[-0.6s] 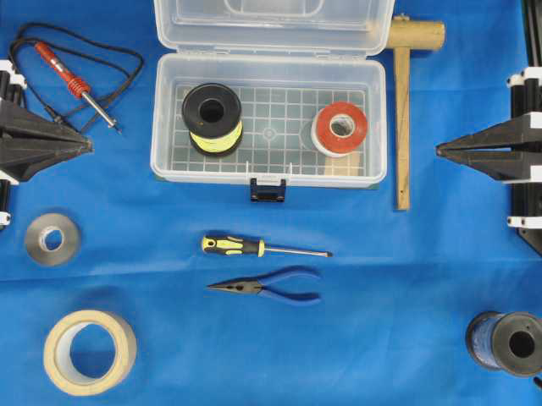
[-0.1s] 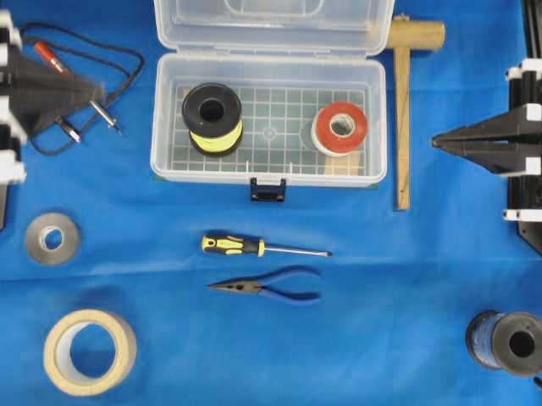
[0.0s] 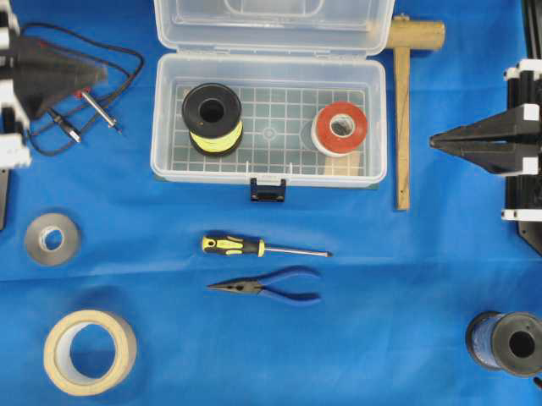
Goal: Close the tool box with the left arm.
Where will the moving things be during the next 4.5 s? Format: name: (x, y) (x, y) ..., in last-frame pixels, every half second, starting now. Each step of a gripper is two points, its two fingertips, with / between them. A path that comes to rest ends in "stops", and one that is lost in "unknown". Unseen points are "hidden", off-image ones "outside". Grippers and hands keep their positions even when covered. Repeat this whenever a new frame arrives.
clear plastic tool box: (271, 95) (271, 95) (271, 95) (271, 95) (272, 95) (272, 96) (271, 102) (270, 111) stops
robot's left gripper: (102, 78)/(102, 83) outside outside outside outside outside/(237, 4) (196, 52)/(209, 115) (172, 123)/(172, 192) (101, 80)/(95, 160) (61, 114)/(54, 183)
robot's right gripper: (476, 124)/(475, 112) (470, 126)/(469, 114) (464, 129)/(464, 117) (460, 130)/(459, 118) (458, 130)/(458, 118) (458, 130)/(458, 118) (460, 128)/(459, 116) (461, 123)/(461, 111) (466, 120)/(465, 108) (466, 120)/(466, 108)

